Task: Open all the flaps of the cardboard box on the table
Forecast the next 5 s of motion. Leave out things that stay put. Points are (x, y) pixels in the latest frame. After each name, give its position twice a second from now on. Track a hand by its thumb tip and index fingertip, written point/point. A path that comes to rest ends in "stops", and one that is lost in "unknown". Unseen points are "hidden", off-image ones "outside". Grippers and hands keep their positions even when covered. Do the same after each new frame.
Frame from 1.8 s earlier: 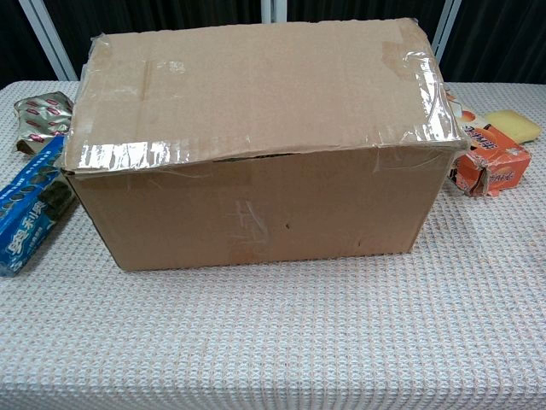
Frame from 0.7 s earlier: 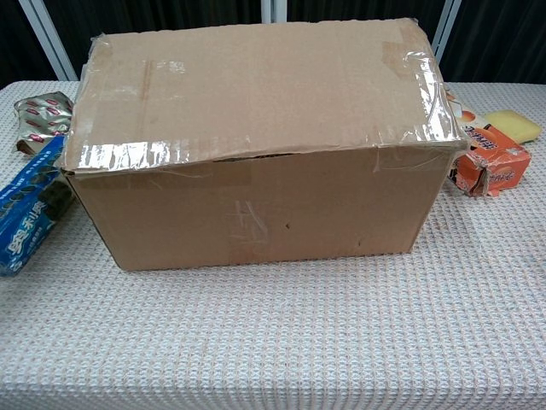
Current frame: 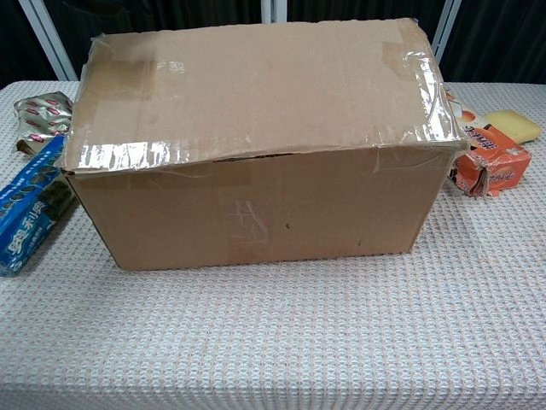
brown cardboard box: (263, 147) (262, 139) (262, 133) (264, 152) (266, 186) stops
right robot hand: outside outside outside outside outside (483, 84)/(493, 2) (395, 117)/(338, 11) (357, 104)/(306, 5) outside outside outside

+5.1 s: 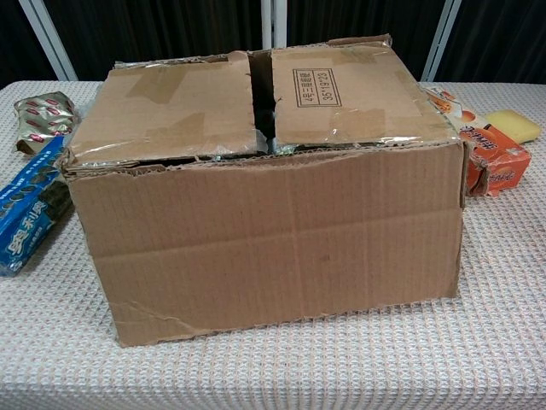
brown cardboard box: (266, 186) (266, 186) (266, 186) (266, 186) (297, 184) stops
left robot hand: outside outside outside outside outside outside outside outside (136, 75)/(207, 34) (204, 84)/(274, 63) (253, 102)/(311, 106)
right robot hand: outside (283, 5)/(248, 40) (263, 36)/(247, 95) (279, 47)/(270, 104) (322, 10)/(318, 65) outside outside outside outside outside outside

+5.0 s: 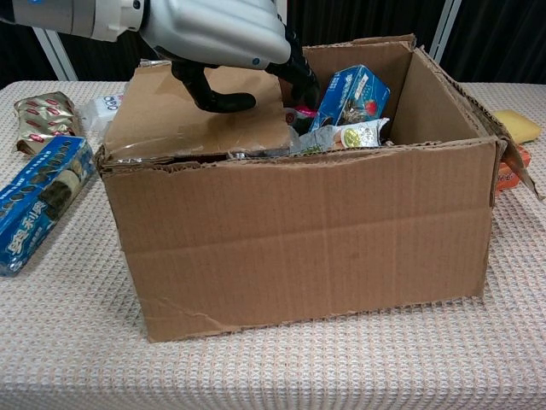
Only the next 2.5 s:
brown cardboard box: (297, 184) (259, 184) stops
left robot hand: (253, 102)/(311, 106) (228, 62)/(238, 84) outside outside outside outside

